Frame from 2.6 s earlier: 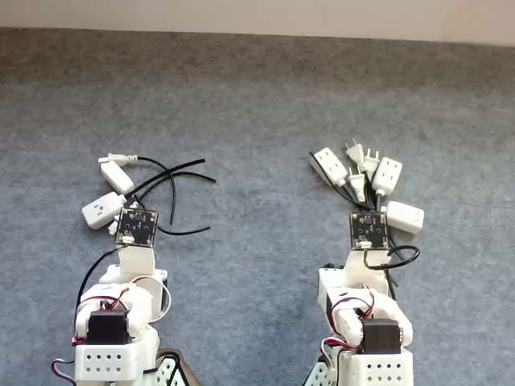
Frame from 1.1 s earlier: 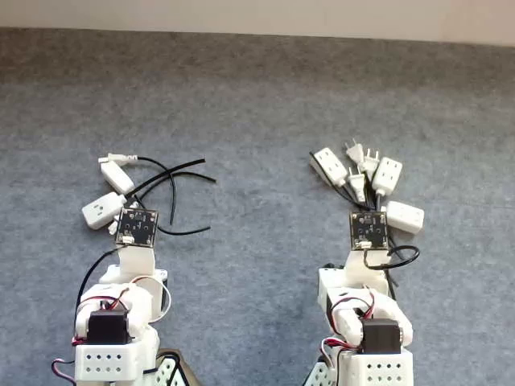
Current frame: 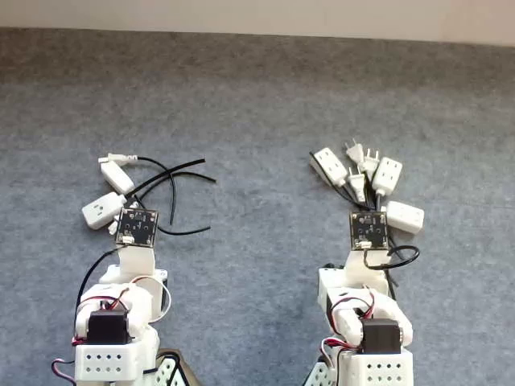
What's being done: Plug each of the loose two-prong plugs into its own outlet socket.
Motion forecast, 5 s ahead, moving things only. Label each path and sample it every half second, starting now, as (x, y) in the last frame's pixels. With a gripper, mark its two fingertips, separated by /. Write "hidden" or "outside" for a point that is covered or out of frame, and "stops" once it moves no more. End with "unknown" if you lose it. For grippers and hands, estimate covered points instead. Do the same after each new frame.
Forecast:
left gripper: (146, 271)/(138, 271) (146, 271)/(138, 271) (146, 271)/(138, 271) (146, 271)/(138, 271) (146, 271)/(138, 271) (146, 271)/(138, 271) (146, 271)/(138, 271) (166, 278)/(159, 275) (191, 293)/(184, 288) (193, 295)/(187, 289) (155, 246)/(146, 240)

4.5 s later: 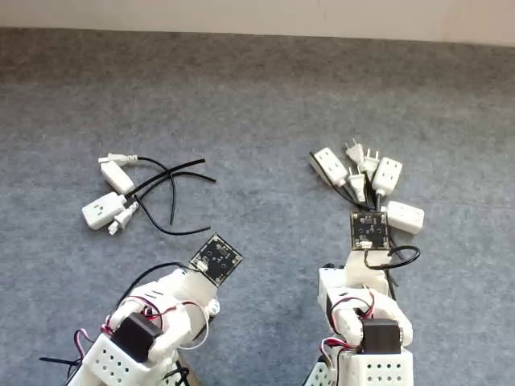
left gripper: (193, 295)/(187, 289) (155, 246)/(146, 240) (126, 215)/(106, 215) (118, 180)/(90, 186) (123, 173)/(98, 186) (124, 171)/(104, 184) (118, 166)/(101, 176) (129, 159)/(112, 165) (153, 156)/(137, 153) (177, 152)/(162, 142) (214, 186)/(200, 174)

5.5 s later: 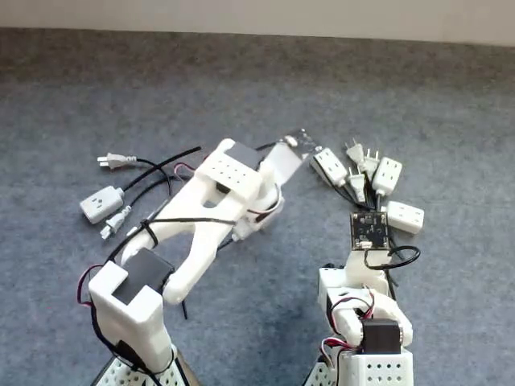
white outlet socket with black cord: (249, 225) (250, 224) (254, 227) (262, 239) stops
left gripper: (255, 230)/(242, 216) (251, 223)/(233, 206) (253, 226)/(230, 205) (260, 220)/(234, 199) (225, 176)/(194, 162) (197, 185)/(161, 176) (200, 188)/(166, 183) (204, 191)/(171, 190) stops
right gripper: (351, 272)/(360, 272) (351, 272)/(360, 272) (351, 272)/(360, 272) (351, 272)/(360, 272) (351, 252)/(364, 253) (359, 223)/(379, 224) (382, 225)/(402, 224) (405, 228)/(425, 224) (405, 226)/(425, 220) (409, 229)/(428, 222) (410, 234)/(429, 227)

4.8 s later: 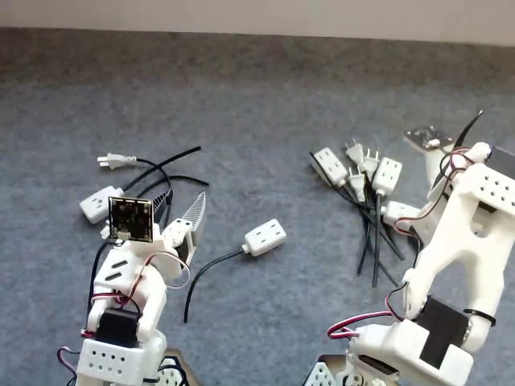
white outlet socket with black cord: (329, 166) (329, 166) (329, 166) (329, 166) (328, 166) (326, 164) (324, 164) (321, 165) (318, 166) (319, 162) (319, 162)
white two-prong plug with black cord: (357, 184) (357, 184) hidden hidden hidden hidden hidden hidden hidden (346, 179) (346, 180)
white outlet socket with black cord: (404, 216) (402, 216) hidden hidden (400, 216) (398, 214) (396, 212) stops
right gripper: (415, 235)/(434, 228) (394, 222)/(413, 212) (365, 204)/(385, 197) (356, 196)/(377, 189) (354, 188)/(375, 181) (353, 177)/(374, 172) (351, 170)/(371, 166) (350, 174)/(366, 169) (349, 177)/(362, 173) (358, 151)/(377, 147) (351, 168)/(368, 163)

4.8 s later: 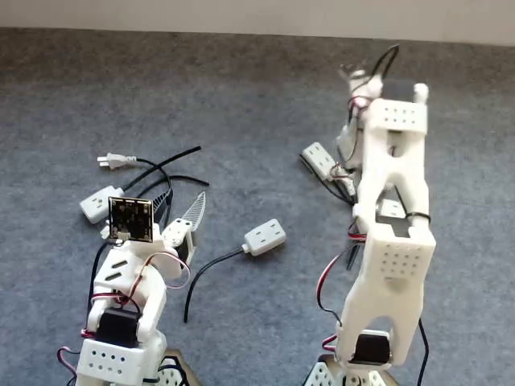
white outlet socket with black cord: (319, 162) (319, 162) (319, 161) (319, 161) hidden hidden hidden (318, 162) (318, 162) (321, 164) (330, 169)
white two-prong plug with black cord: hidden hidden hidden hidden hidden hidden (295, 127) (295, 127) (295, 127) (301, 125) (318, 121)
right gripper: (352, 162)/(372, 158) (351, 176)/(363, 171) (353, 162)/(365, 158) (355, 148)/(367, 144) (349, 155)/(362, 149) (340, 167)/(355, 158) (331, 179)/(349, 168) (323, 167)/(342, 156) (319, 167)/(337, 156) (332, 157)/(348, 148) (363, 131)/(377, 122)

